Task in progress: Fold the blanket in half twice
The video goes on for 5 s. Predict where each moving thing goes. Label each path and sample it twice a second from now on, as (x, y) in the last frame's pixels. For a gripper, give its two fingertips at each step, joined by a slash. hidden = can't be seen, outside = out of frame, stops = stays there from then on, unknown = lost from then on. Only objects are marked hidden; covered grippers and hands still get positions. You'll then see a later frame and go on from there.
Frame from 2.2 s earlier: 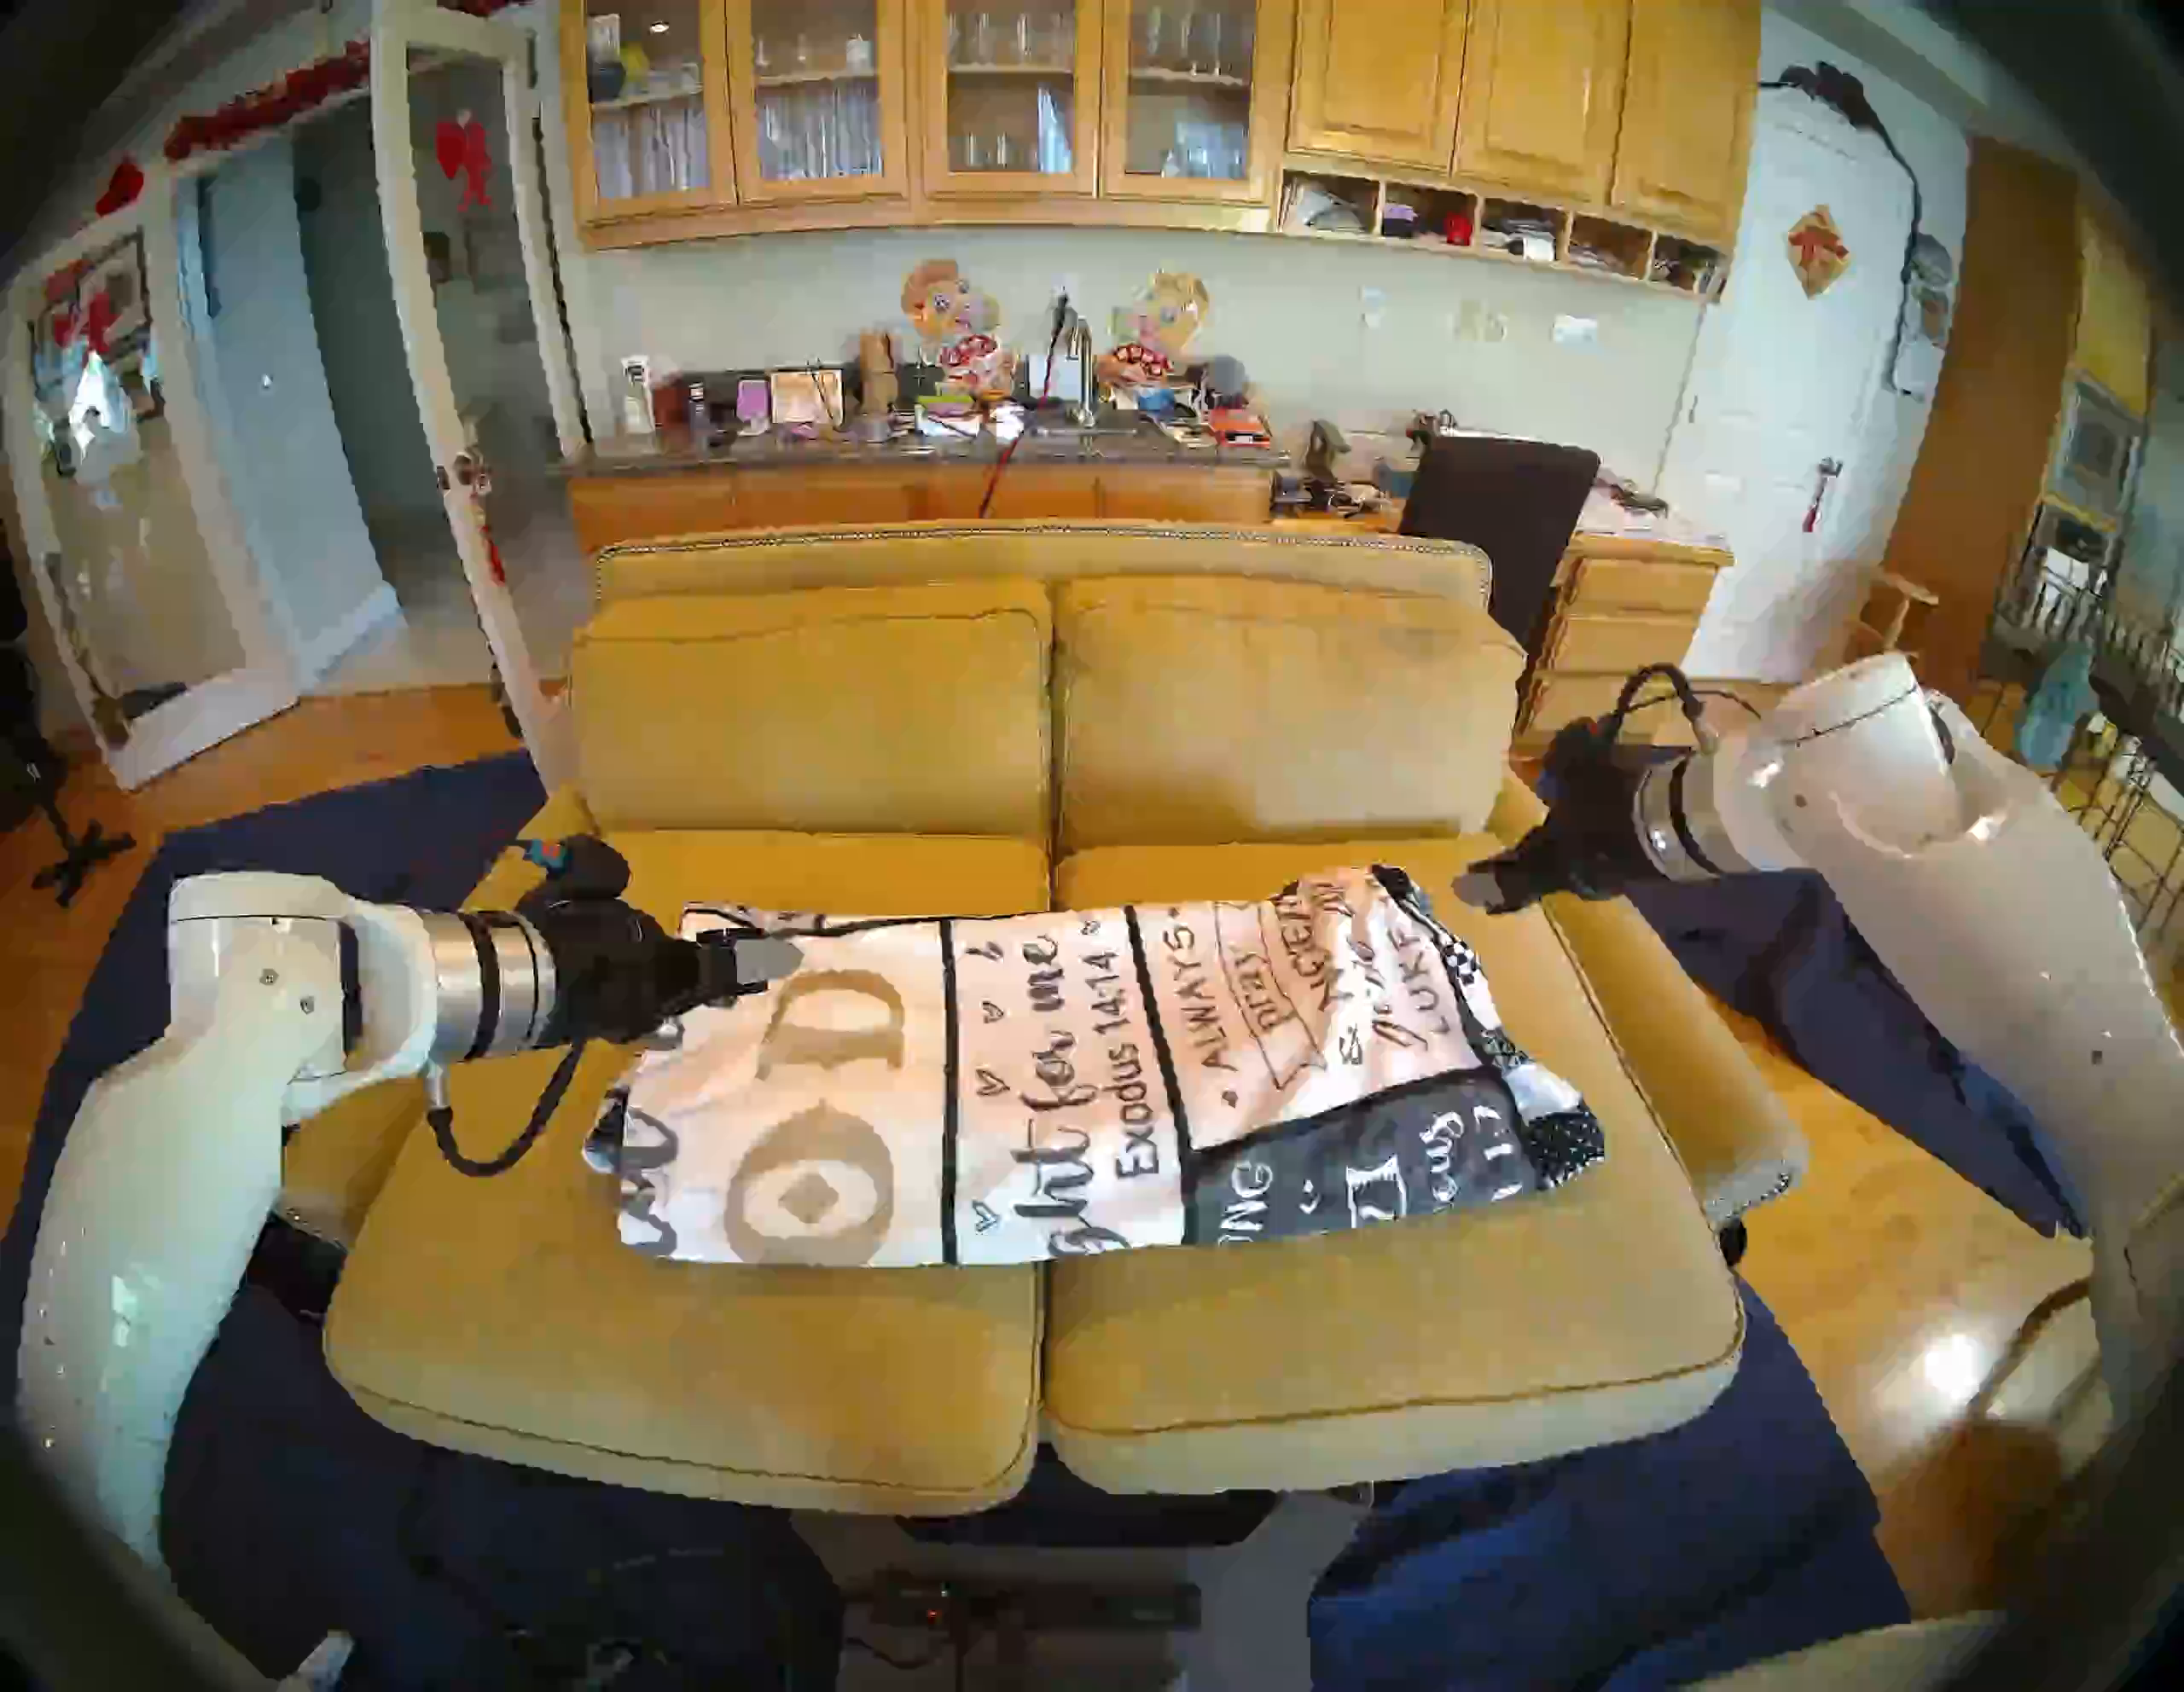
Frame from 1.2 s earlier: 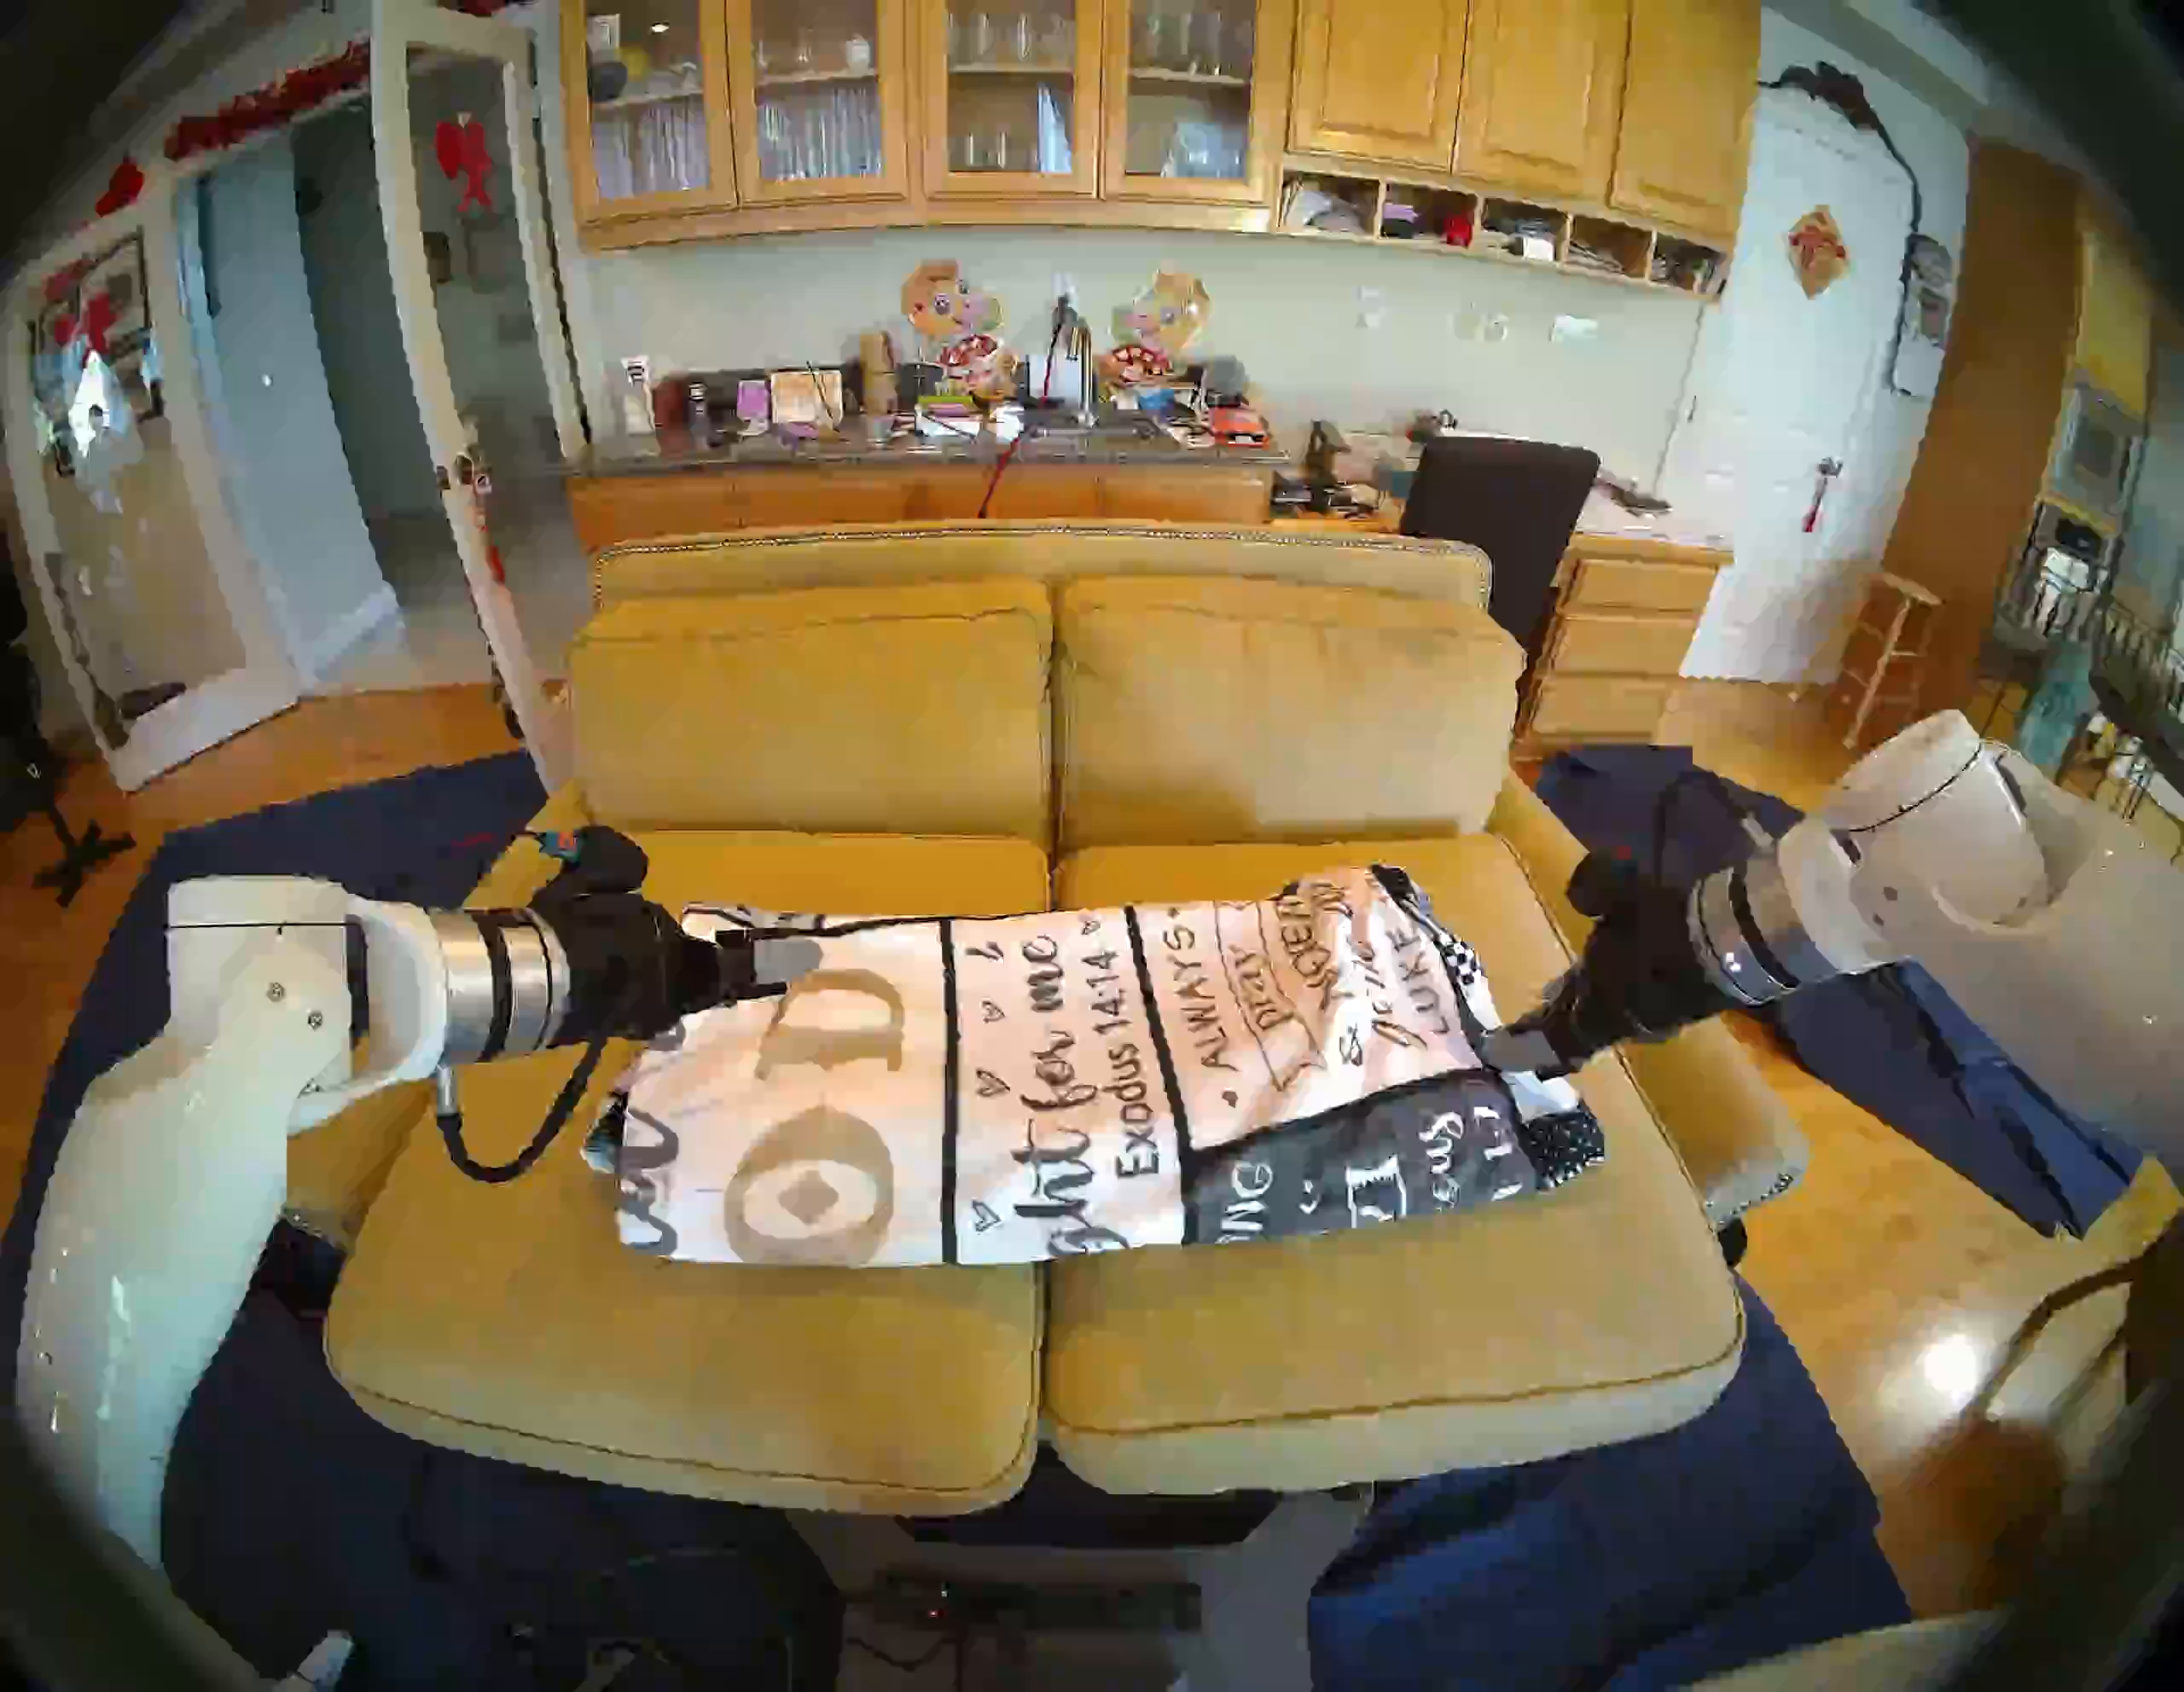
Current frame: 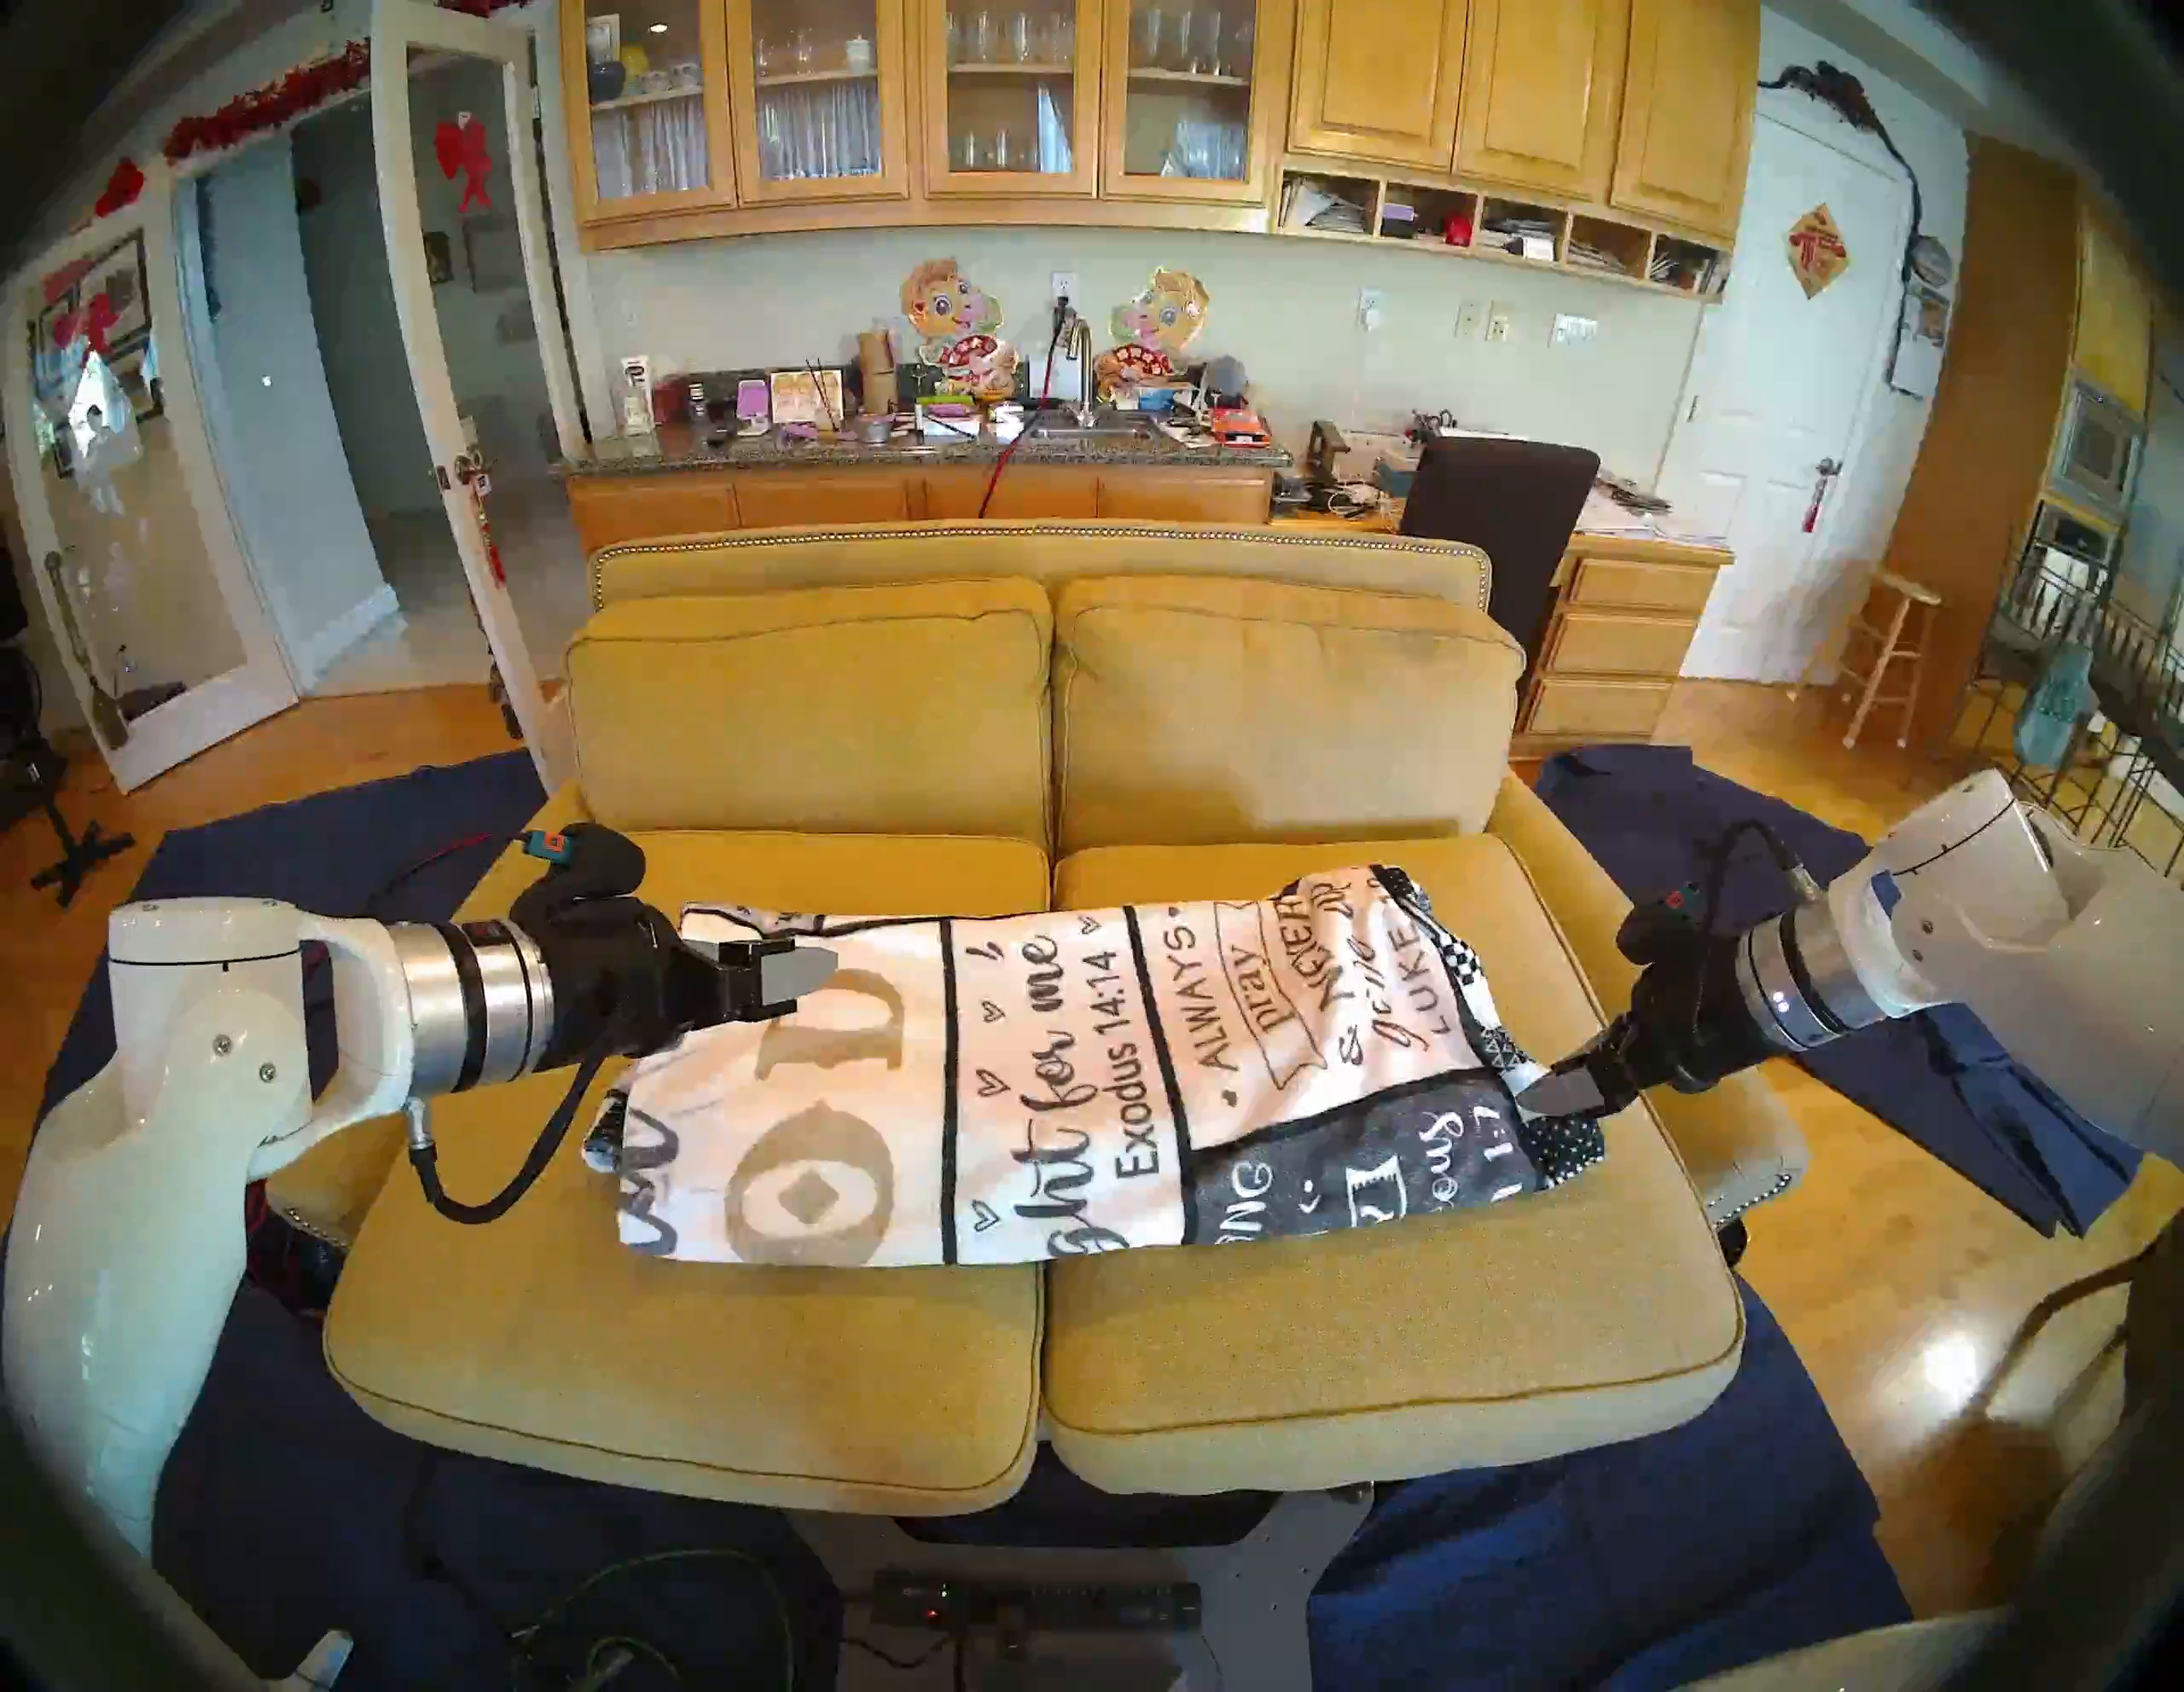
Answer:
robot's left gripper: (698, 952)/(784, 961) (682, 964)/(771, 973) (651, 971)/(742, 978) (631, 964)/(723, 970) (625, 966)/(717, 971) (628, 969)/(720, 973) (629, 967)/(720, 971) (635, 975)/(725, 980) (629, 999)/(716, 1001) (564, 969)/(650, 963) (532, 963)/(613, 948)
robot's right gripper: (1619, 1045)/(1567, 1085) (1601, 1003)/(1553, 1043) (1580, 981)/(1537, 1025) (1588, 994)/(1547, 1039) (1598, 993)/(1560, 1042) (1598, 989)/(1563, 1041) (1599, 983)/(1569, 1038) (1601, 976)/(1574, 1033) (1603, 967)/(1579, 1026) (1608, 961)/(1586, 1021) (1623, 953)/(1602, 1016)

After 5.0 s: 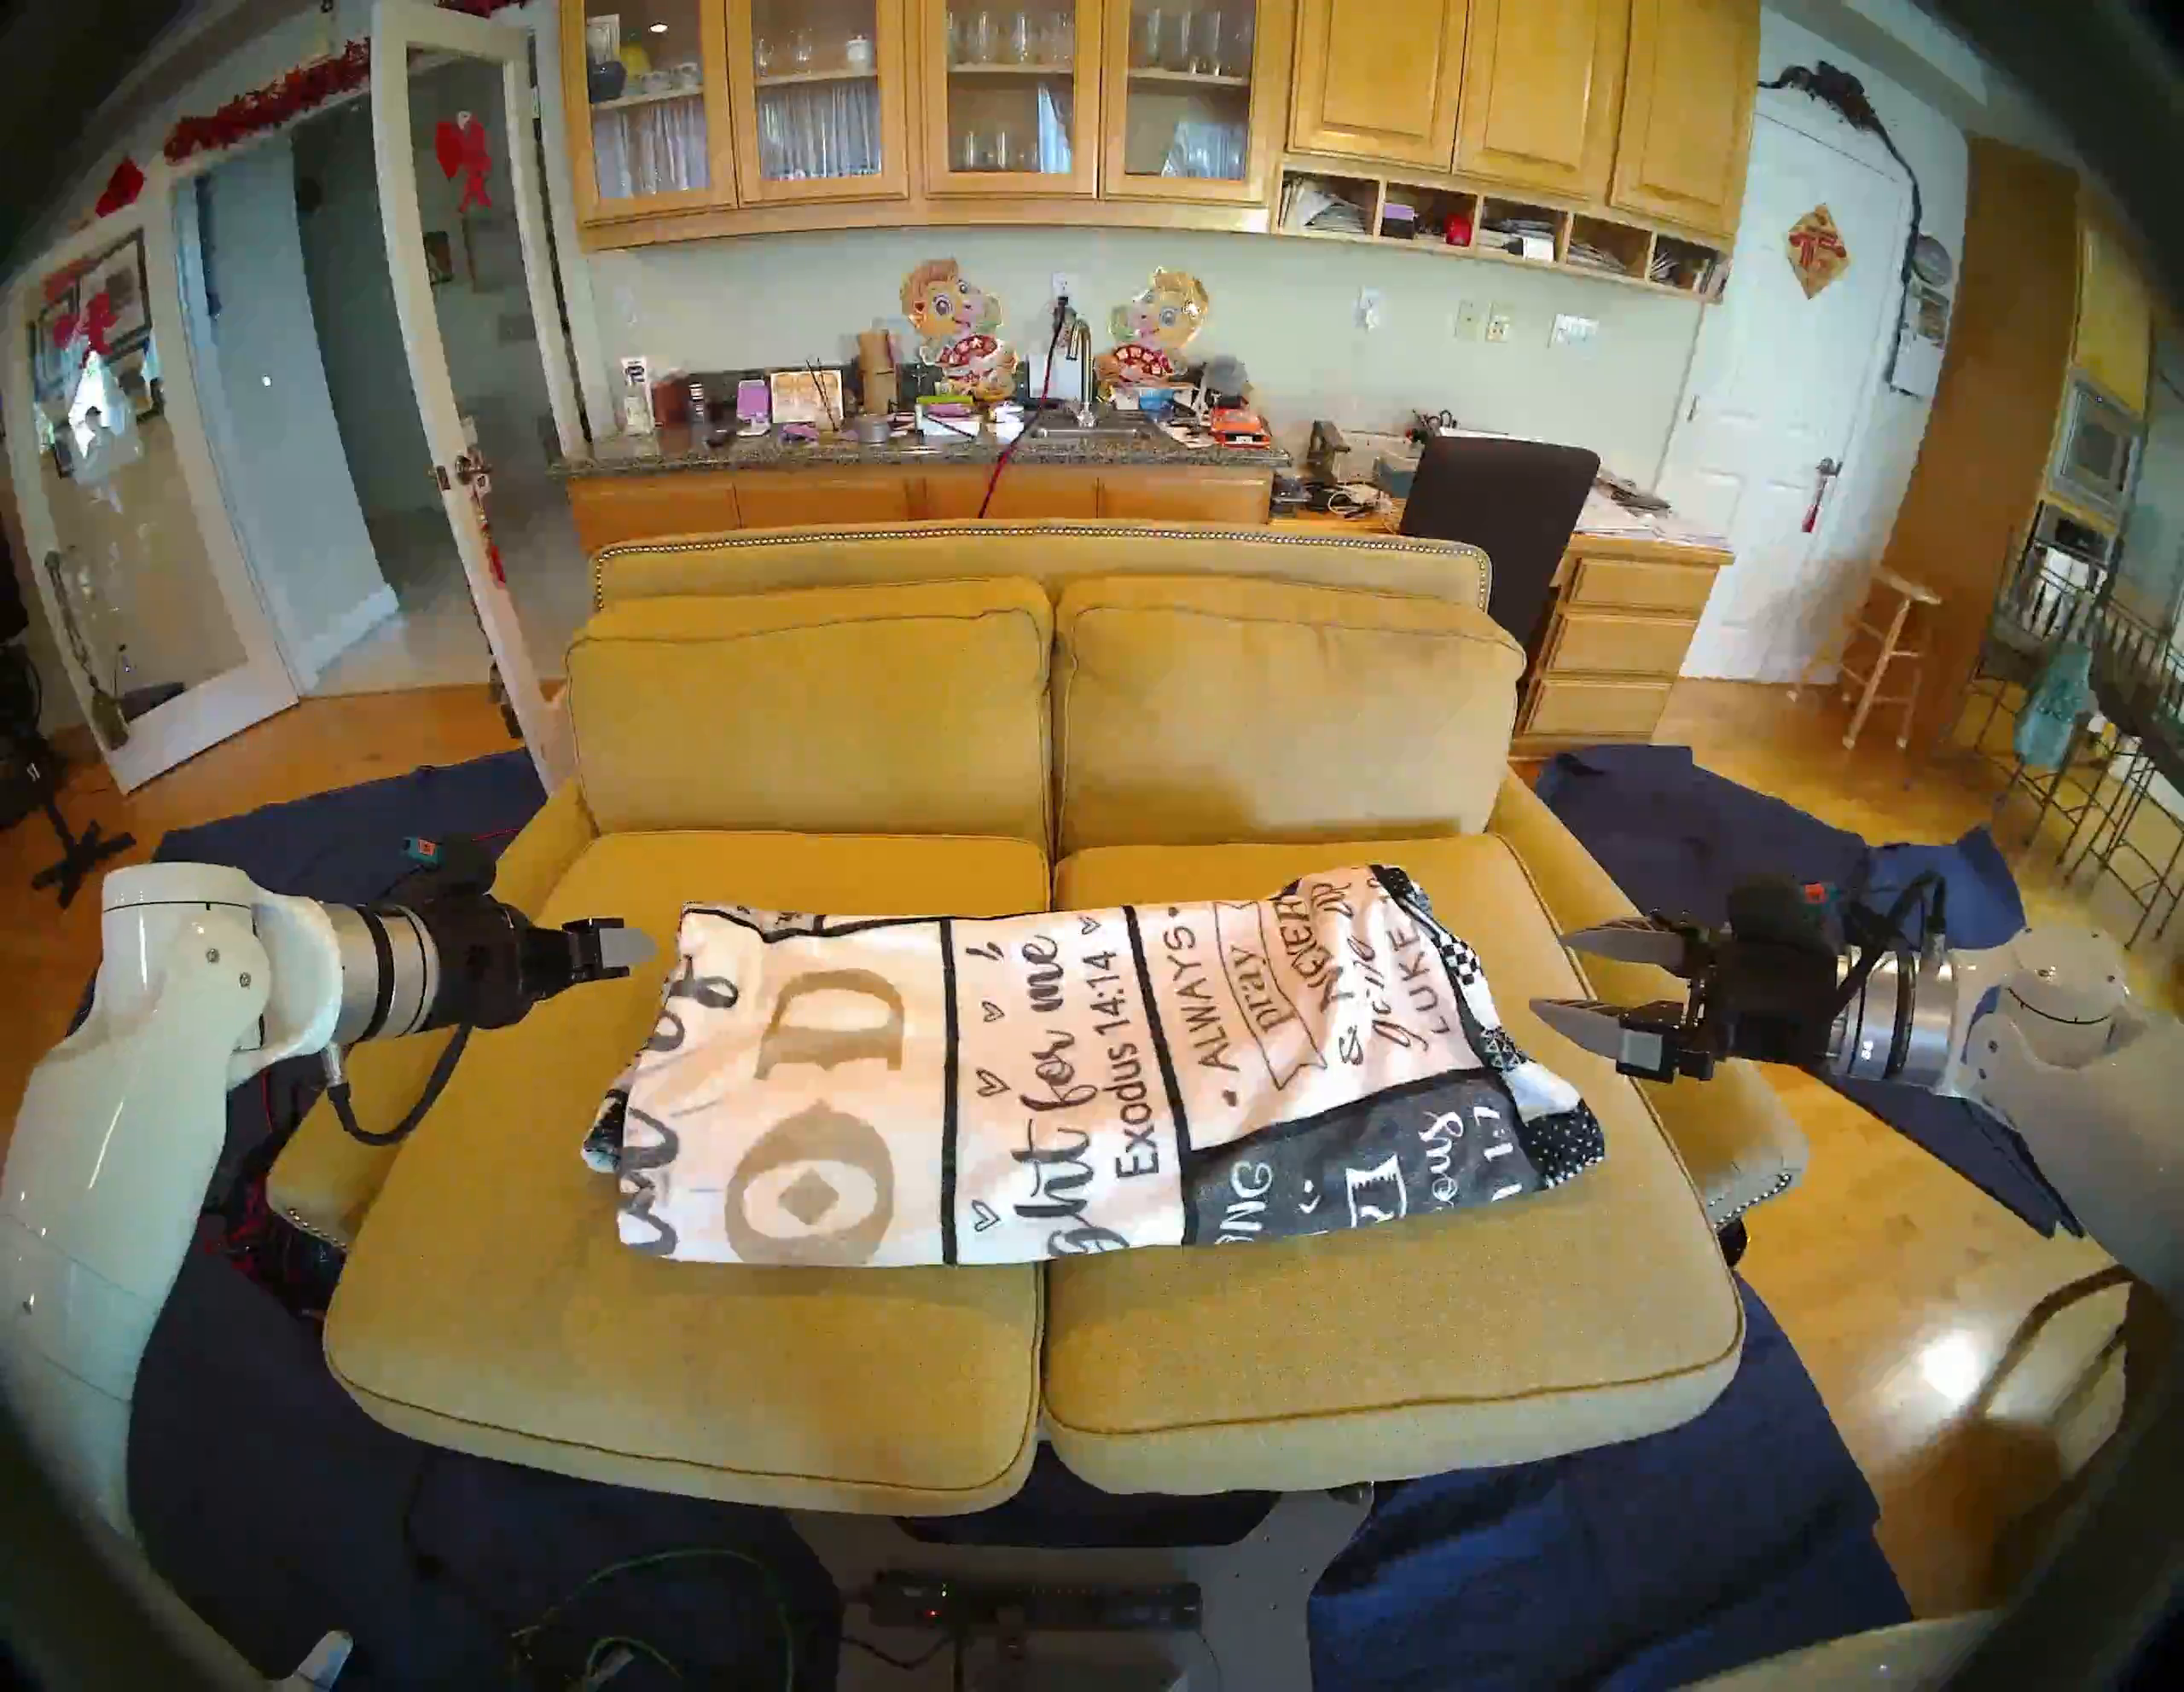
robot's left gripper: (532, 963)/(613, 948) (519, 975)/(596, 952) (520, 974)/(595, 945) (530, 974)/(601, 940) (529, 951)/(598, 912) (543, 936)/(610, 894) (550, 923)/(616, 878) (556, 917)/(622, 870) (553, 909)/(616, 857) (571, 943)/(635, 894) (622, 966)/(682, 921)
robot's right gripper: (1623, 953)/(1602, 1016) (1641, 952)/(1618, 1016) (1664, 945)/(1641, 1012) (1701, 939)/(1676, 1012) (1735, 952)/(1706, 1033) (1750, 996)/(1715, 1078) (1750, 1024)/(1710, 1104) (1753, 1021)/(1708, 1096) stops

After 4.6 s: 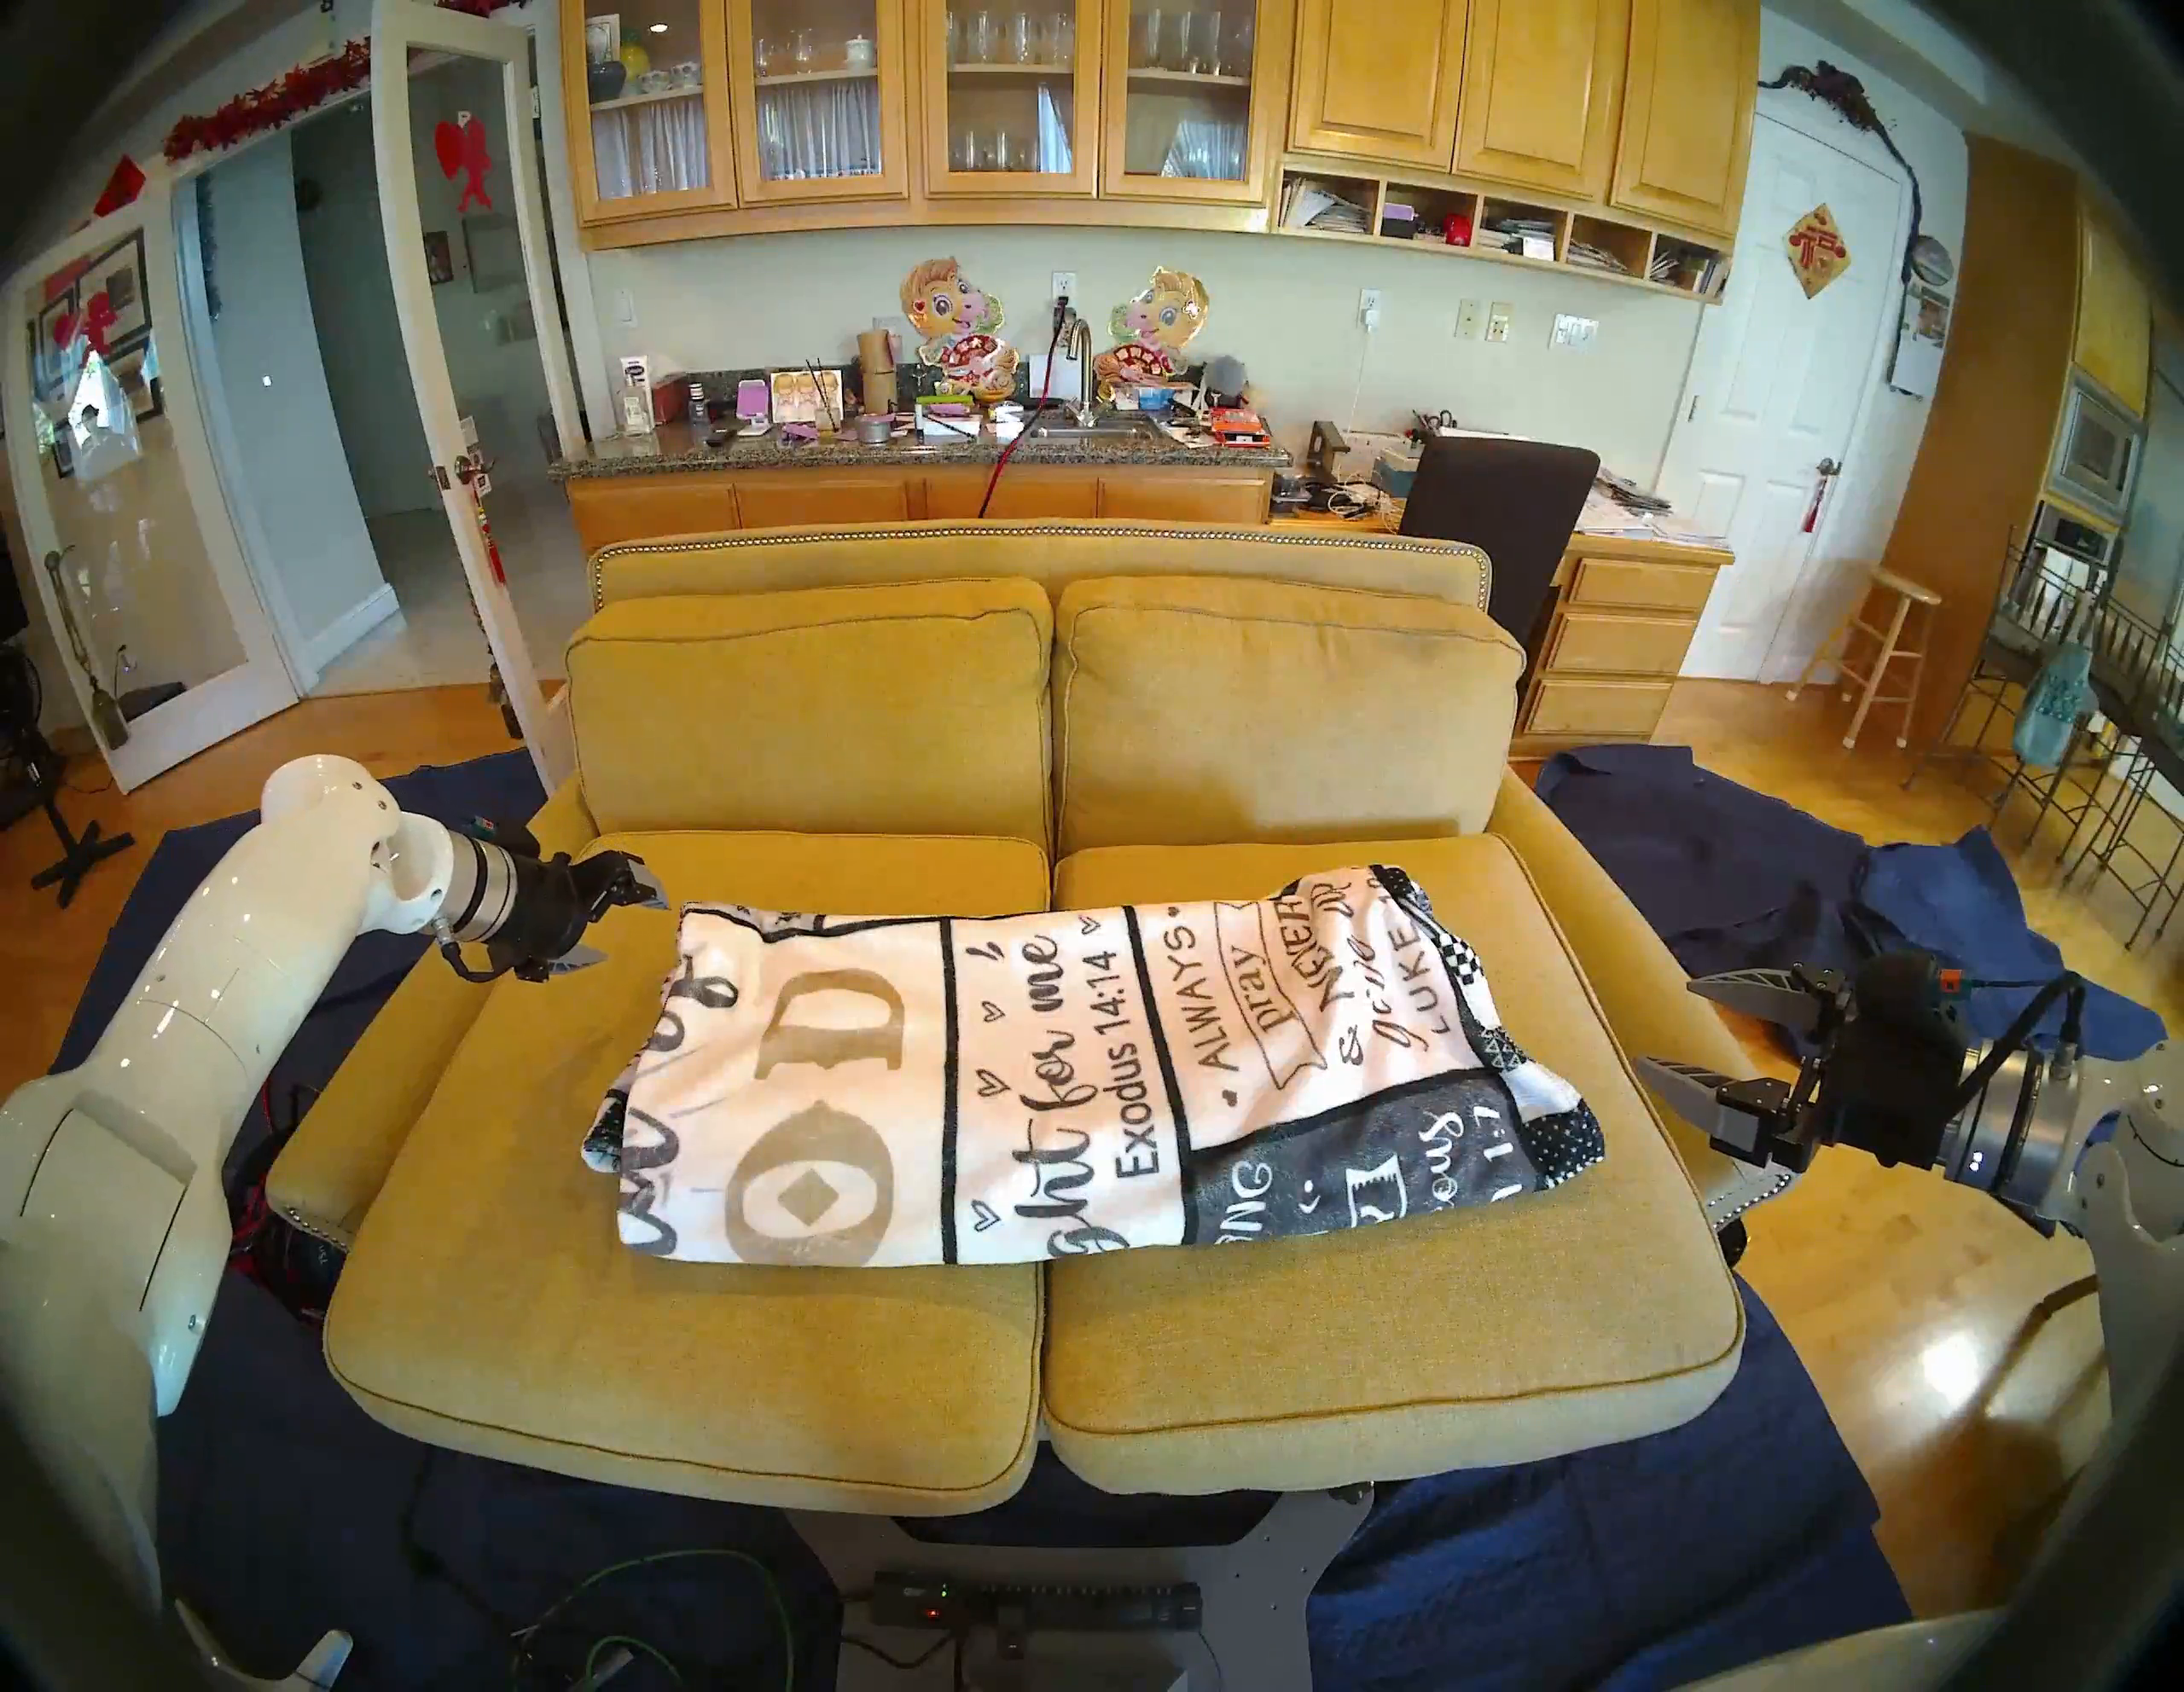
robot's left gripper: (583, 946)/(647, 898) (623, 966)/(683, 921) (597, 968)/(653, 926) (591, 1006)/(651, 972) (598, 975)/(649, 936) (591, 988)/(641, 955) (595, 1004)/(644, 983) (602, 1018)/(649, 1003) (612, 1020)/(663, 1007) stops

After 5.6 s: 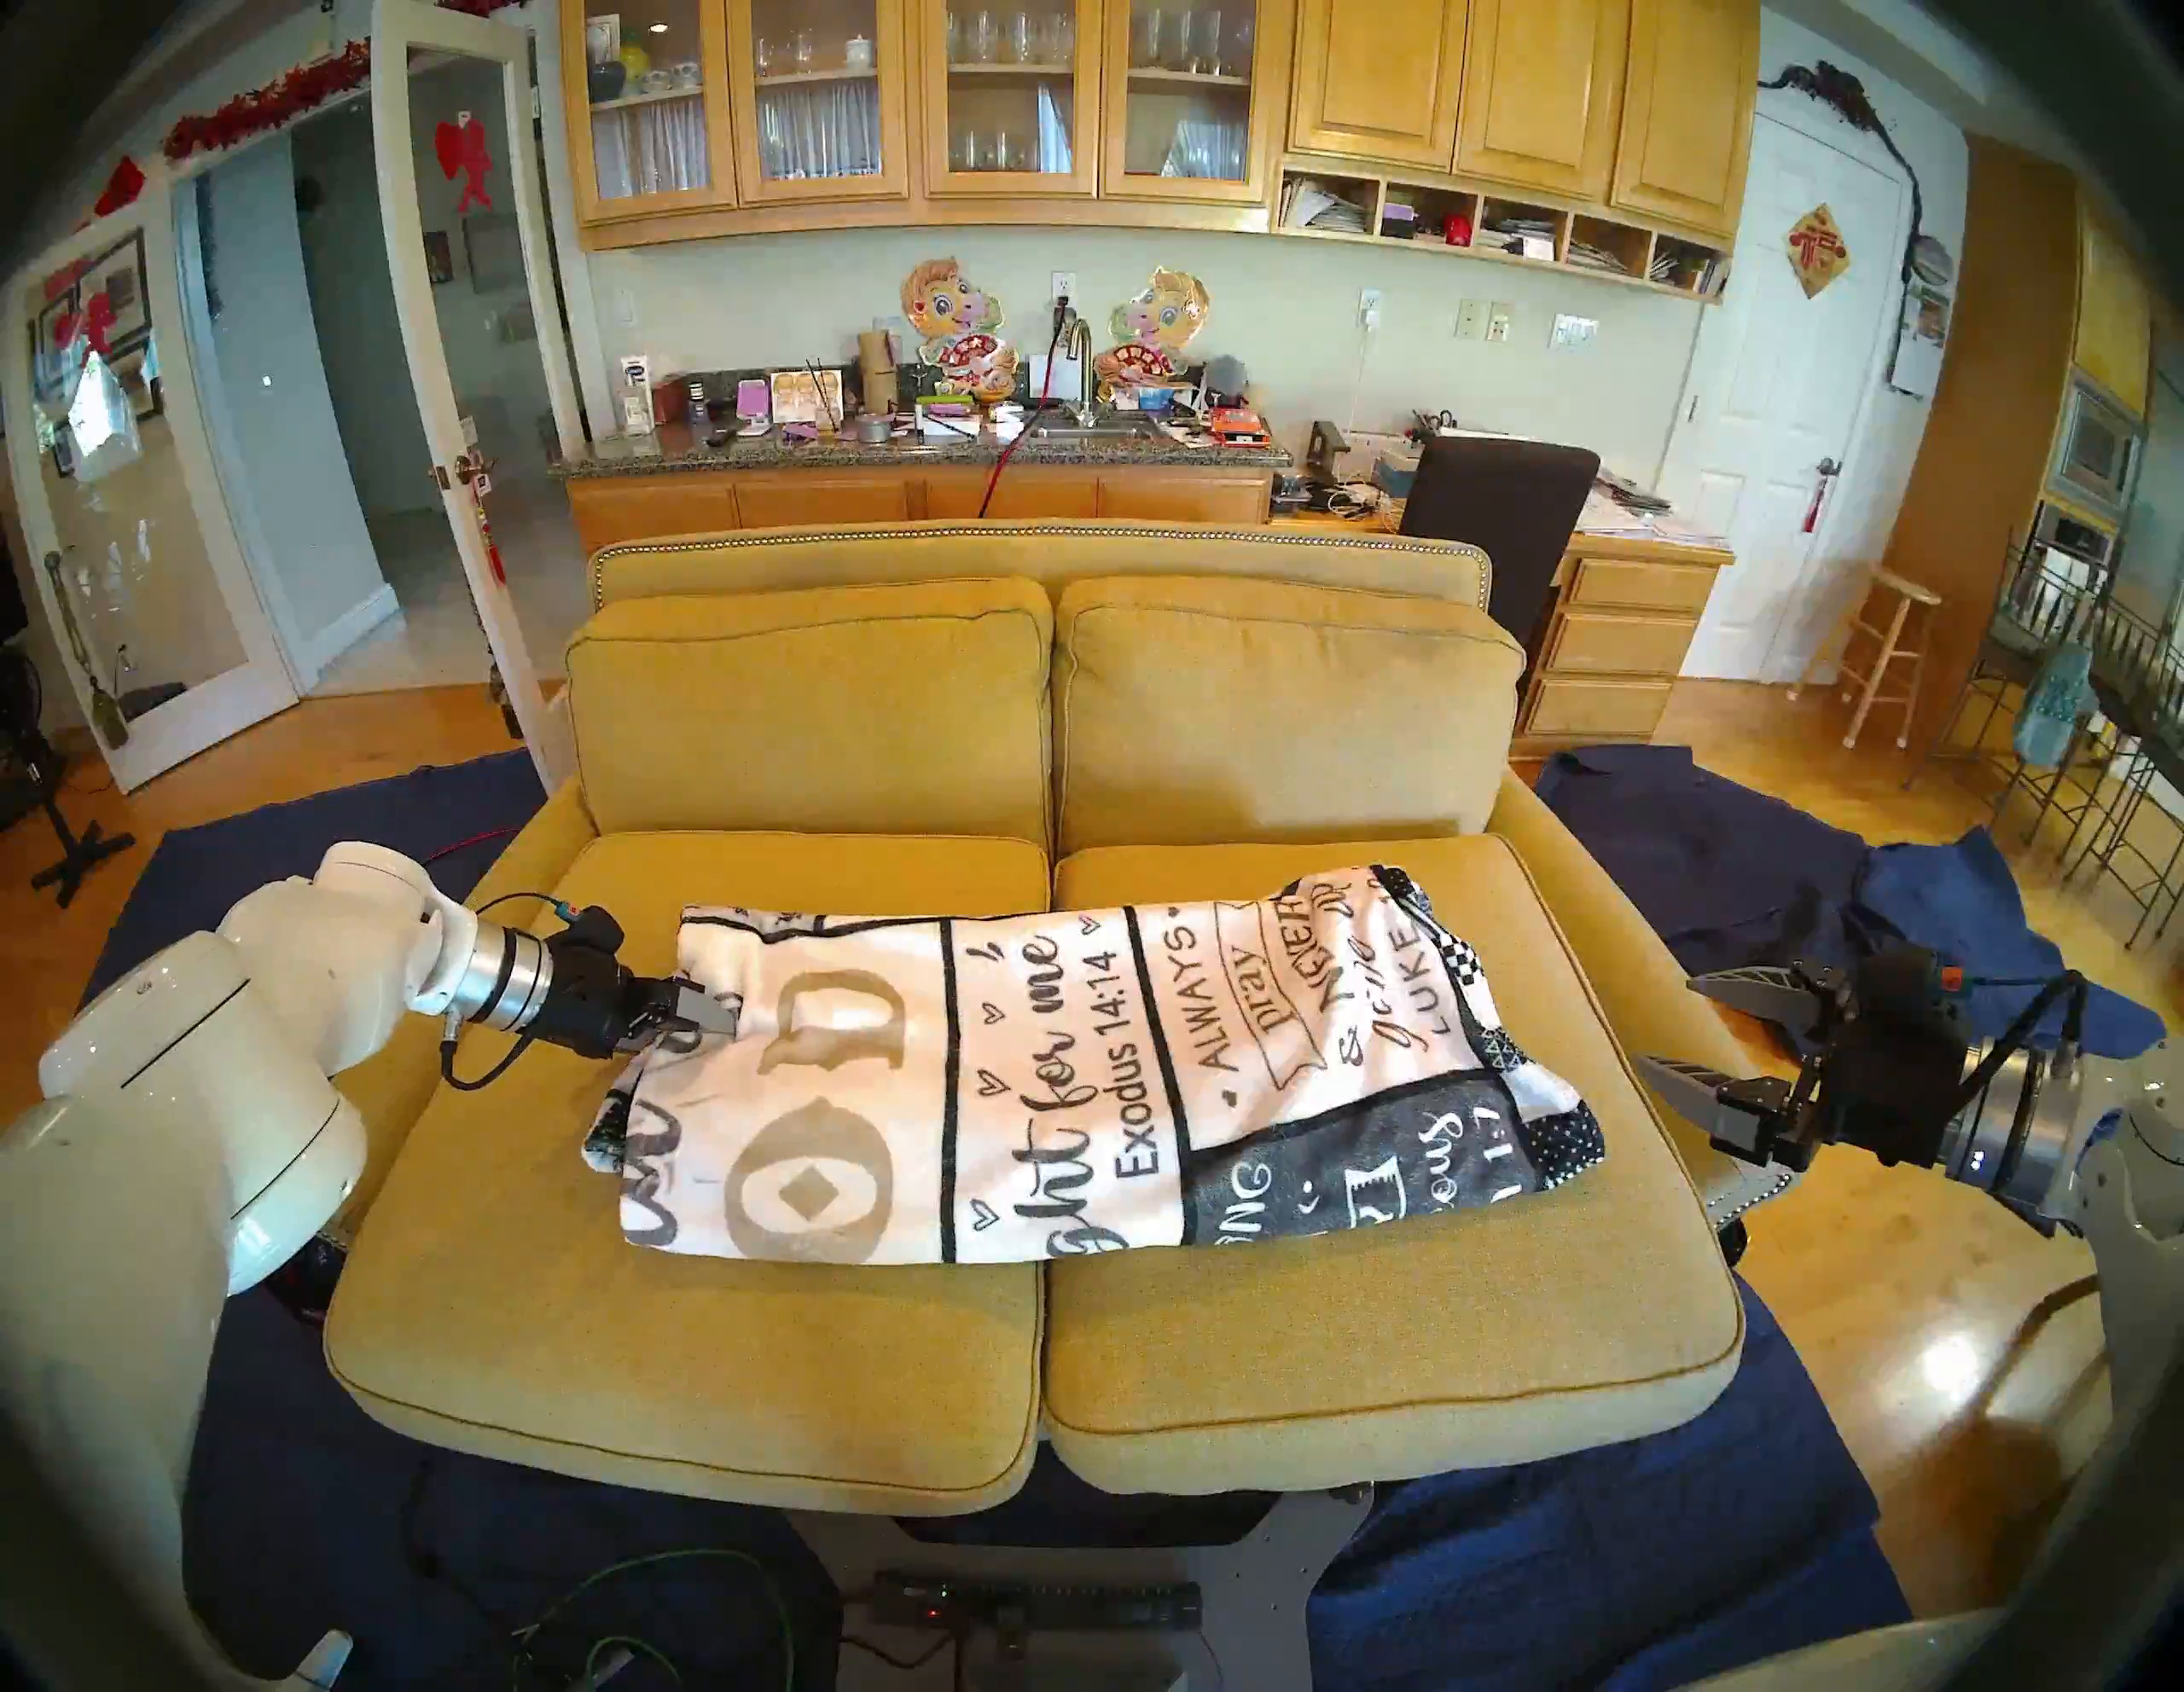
white and black blanket with printed text: (1092, 1078) (1092, 1078) (1092, 1075) (1086, 1070) (1081, 1065) (1075, 1061) (959, 1049) (864, 1039) (824, 1029) (830, 1027) (848, 1022)
robot's left gripper: (652, 1036)/(703, 1020) (655, 1044)/(708, 1022) (655, 1048)/(701, 1023) (677, 1037)/(686, 1032) (670, 1012)/(676, 1009) (639, 967)/(643, 966) (524, 924)/(528, 922) (440, 888)/(445, 887) (423, 854)/(427, 853) (484, 825)/(488, 823) (574, 787)/(577, 787)

